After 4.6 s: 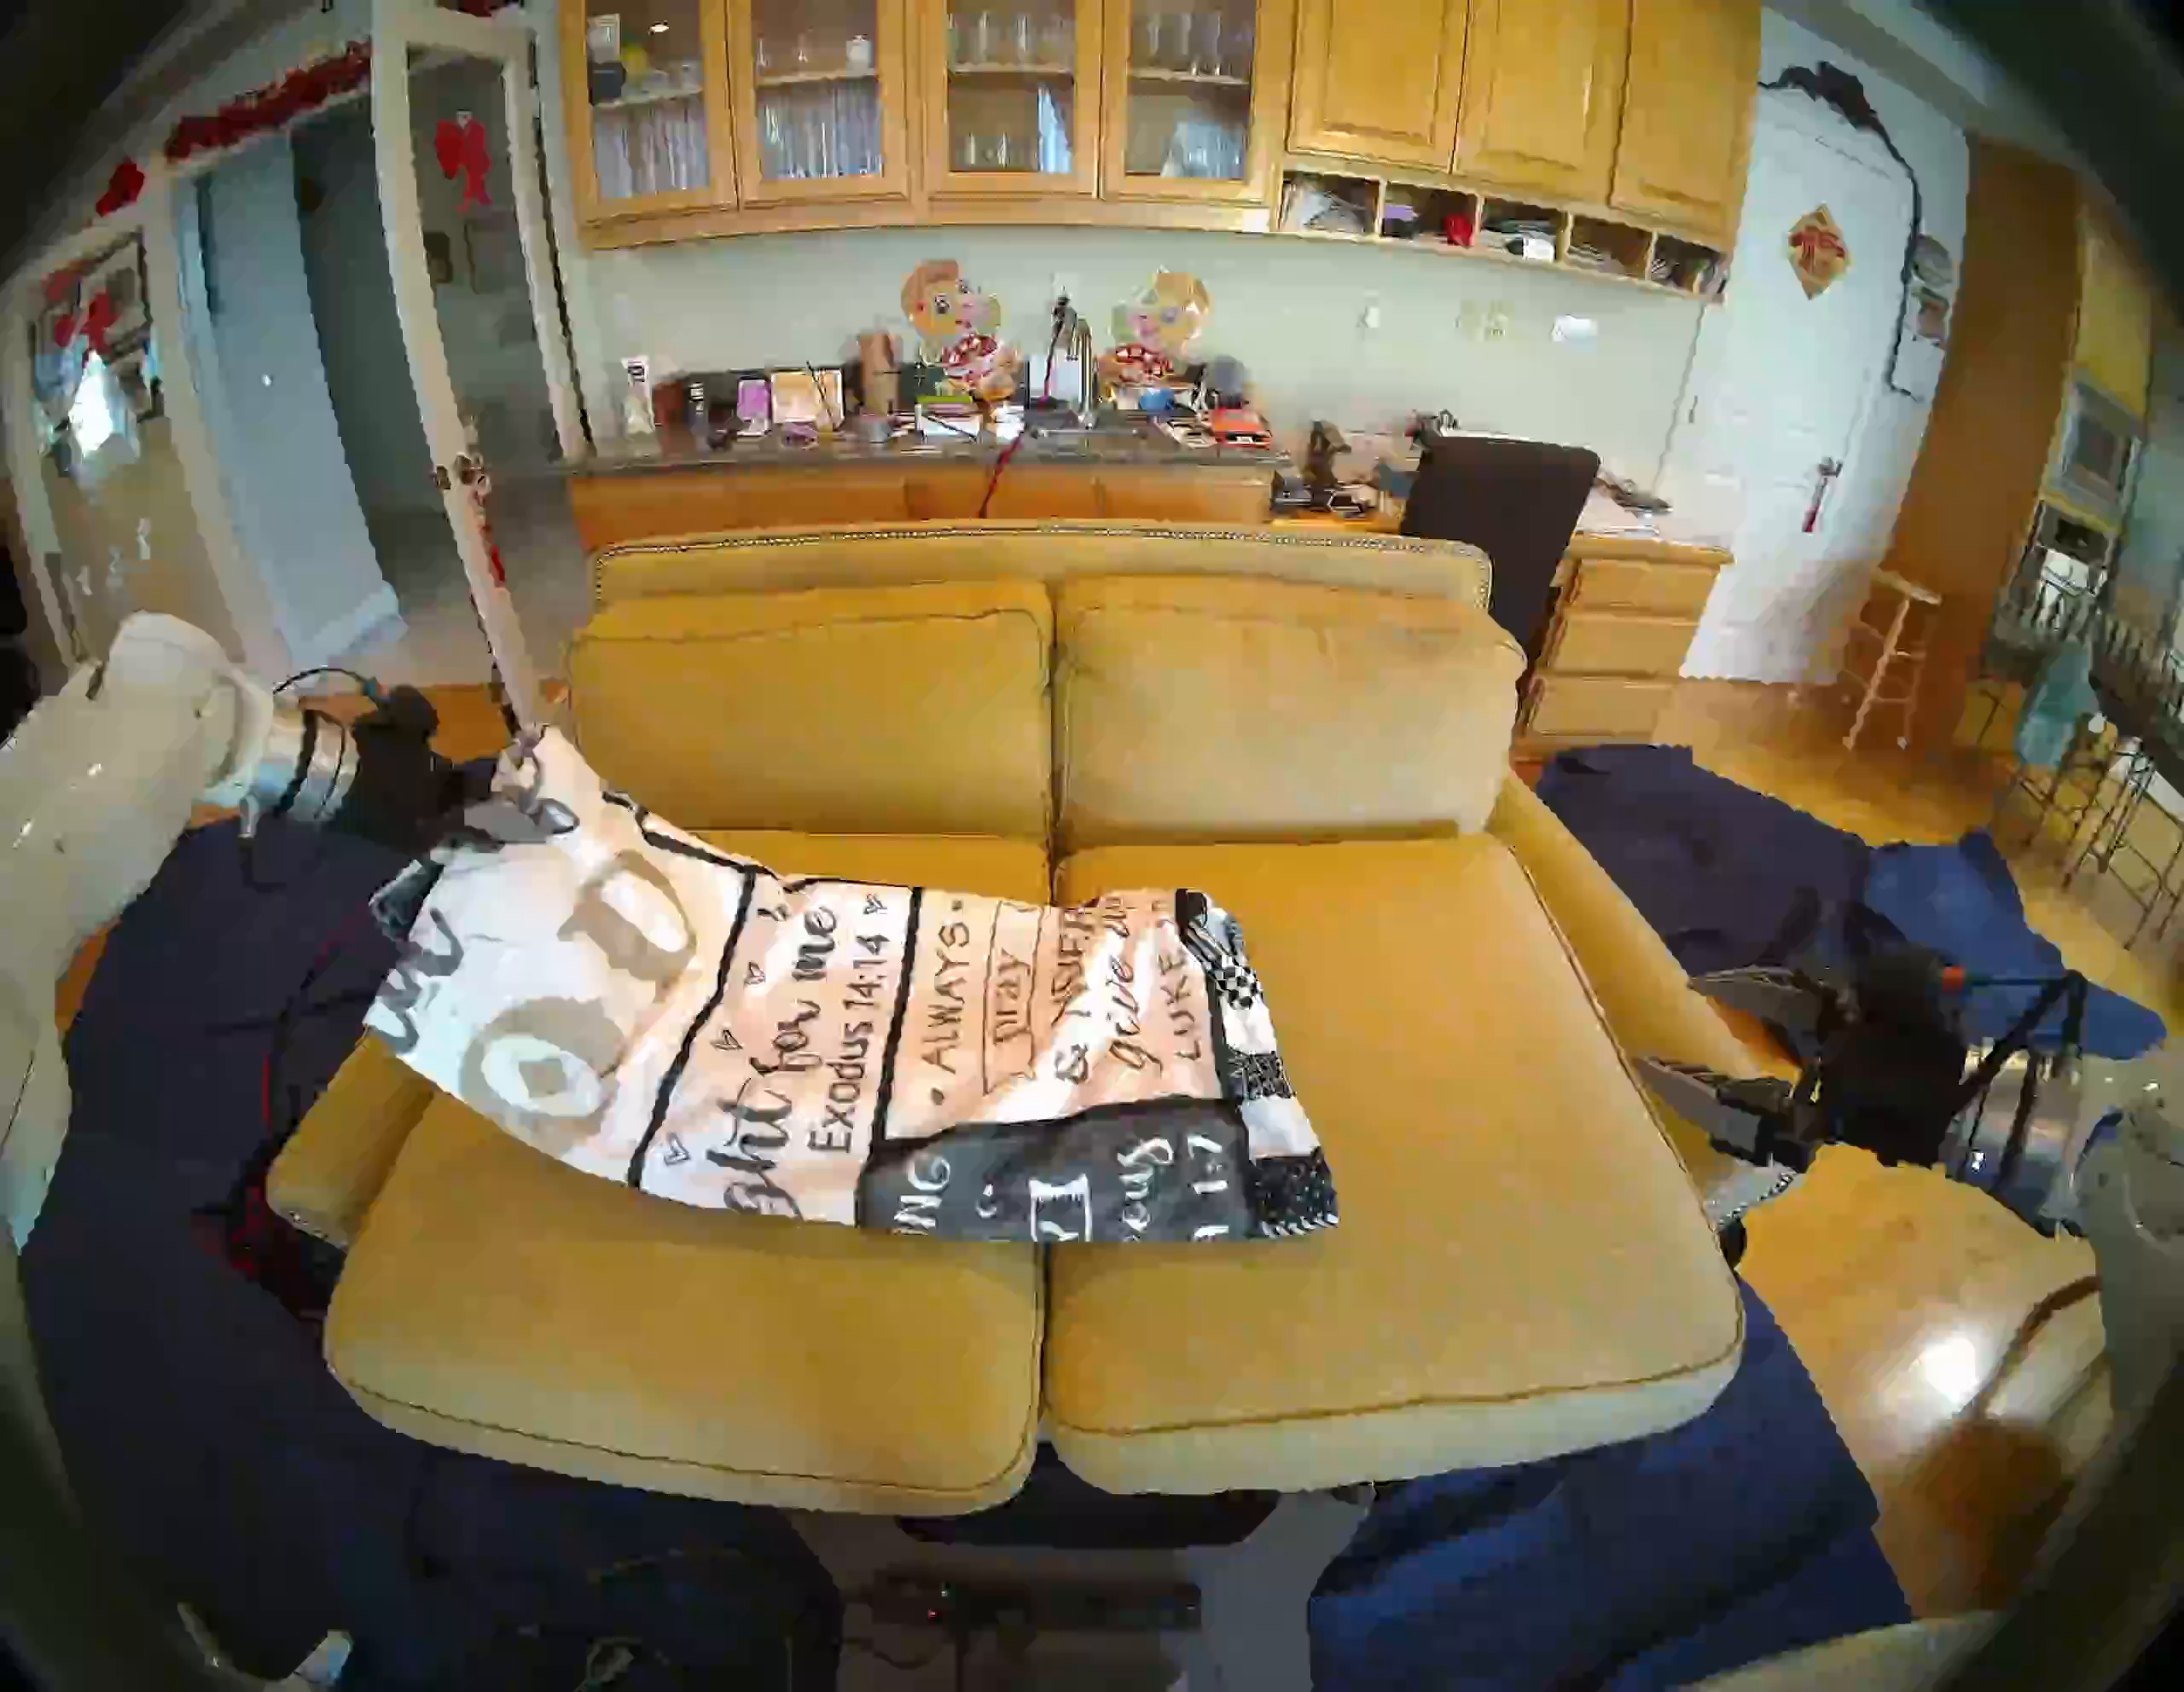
white and black blanket with printed text: (833, 1027) (852, 1021) (872, 1015) (914, 1023) (971, 1038) (1024, 1057) (1027, 1064) (1034, 1054) stops
robot's left gripper: (499, 817)/(504, 816) (593, 782)/(597, 782) (673, 791)/(678, 792) (736, 819)/(739, 821) (852, 882)/(855, 886) (986, 973)/(989, 979) (1014, 969)/(1017, 975) (1050, 945)/(1055, 951) (1078, 942)/(1083, 948) (1109, 942)/(1115, 946) (1134, 955)/(1140, 959)

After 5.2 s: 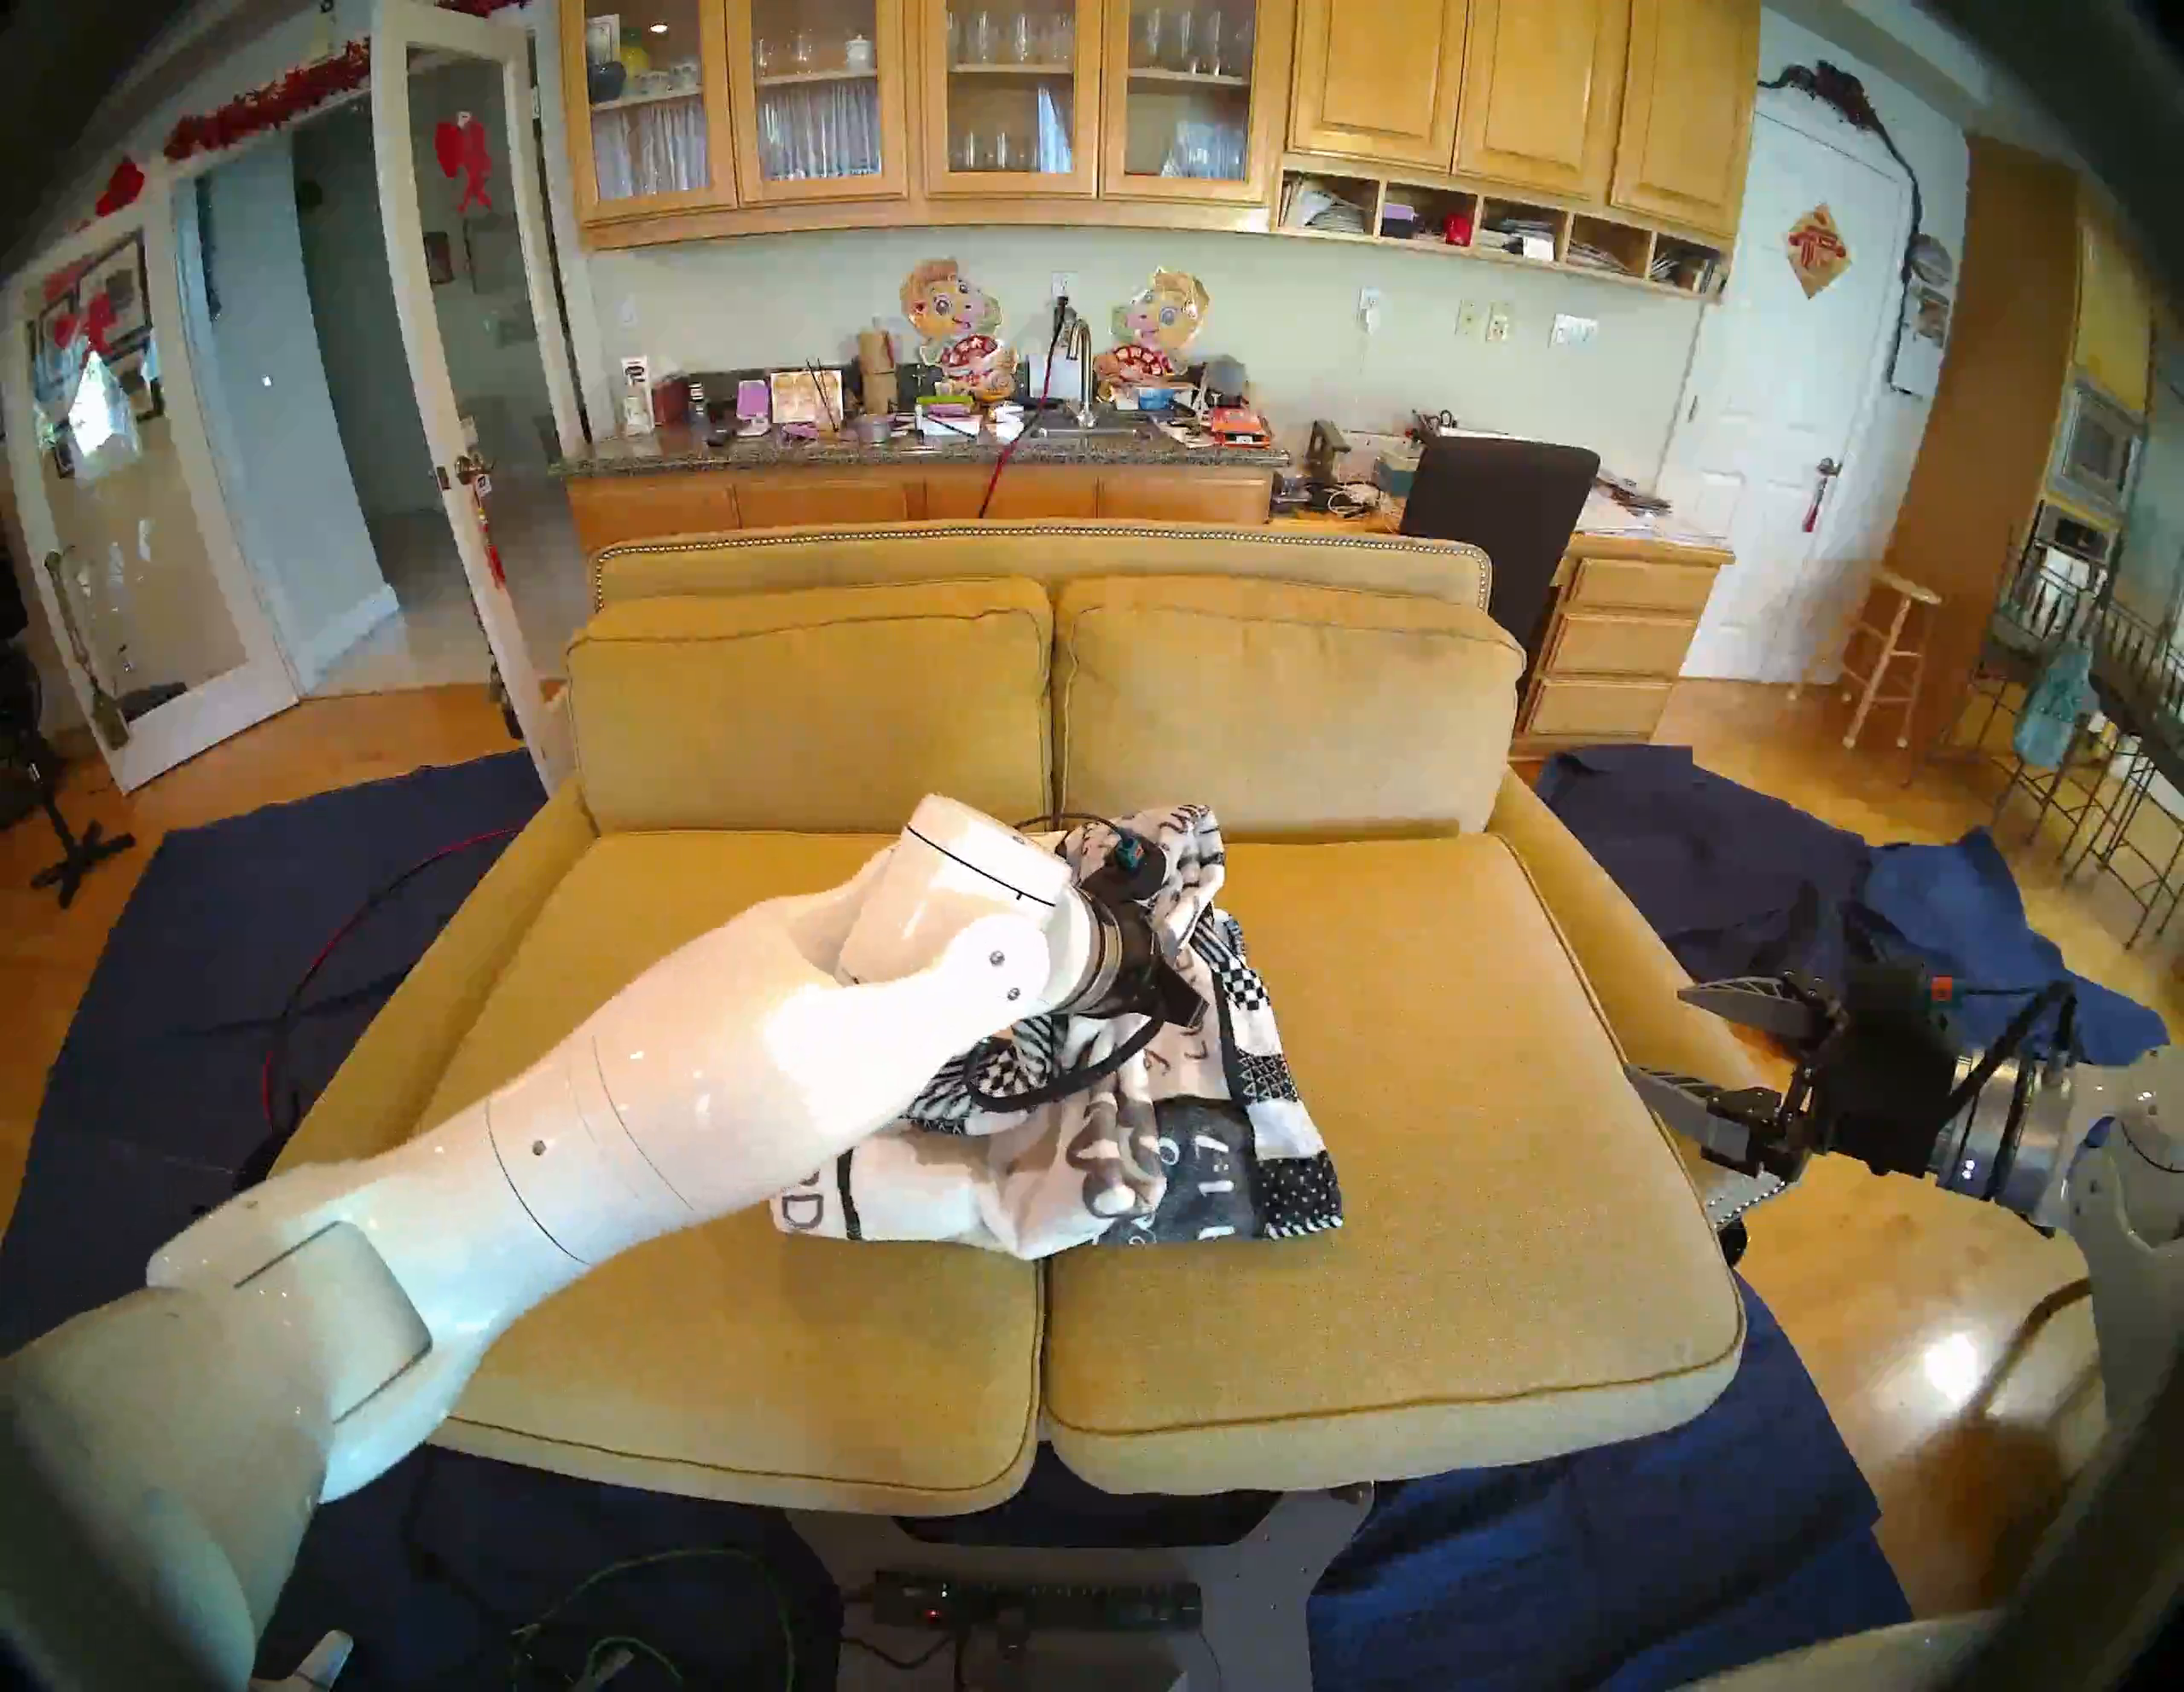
robot's left gripper: (1141, 963)/(1147, 967) (1146, 979)/(1153, 982) (1167, 1010)/(1175, 1011) (1168, 1004)/(1187, 1003) (1128, 978)/(1236, 971) (1044, 875)/(1152, 857) (894, 828)/(999, 806) (841, 819)/(942, 806) (846, 871)/(939, 872) (867, 900)/(953, 910) (848, 966)/(926, 984)

